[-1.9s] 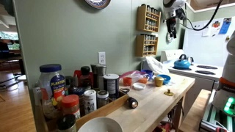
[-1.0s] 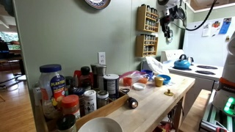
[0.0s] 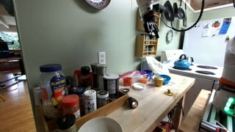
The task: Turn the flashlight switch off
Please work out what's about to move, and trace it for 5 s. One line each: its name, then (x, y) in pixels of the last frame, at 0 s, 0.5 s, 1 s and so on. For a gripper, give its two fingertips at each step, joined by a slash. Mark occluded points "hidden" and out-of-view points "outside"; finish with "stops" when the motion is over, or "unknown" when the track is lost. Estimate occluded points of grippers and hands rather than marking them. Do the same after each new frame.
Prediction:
gripper: (158, 38)/(152, 39) (151, 43)/(145, 45) (144, 56)/(134, 61) (141, 58)/(131, 62) (134, 71)/(123, 77) (136, 84)/(131, 87) (136, 90)/(136, 90) (134, 92)/(133, 92) (132, 94)/(131, 94) (129, 95)/(129, 95) (129, 95)/(129, 95)

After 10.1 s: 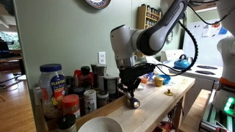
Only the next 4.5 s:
black and silver flashlight: (132, 100) (133, 100) (133, 100) (133, 100) (133, 99) (136, 98) (139, 97) stops
gripper: (132, 95)/(132, 95) (133, 95)/(133, 95) (133, 95)/(133, 95) (133, 95)/(133, 95) (133, 95)/(133, 95) (133, 94)/(133, 94) (133, 89)/(133, 90) (136, 78)/(131, 79) (139, 65)/(127, 68) (136, 57)/(126, 60)

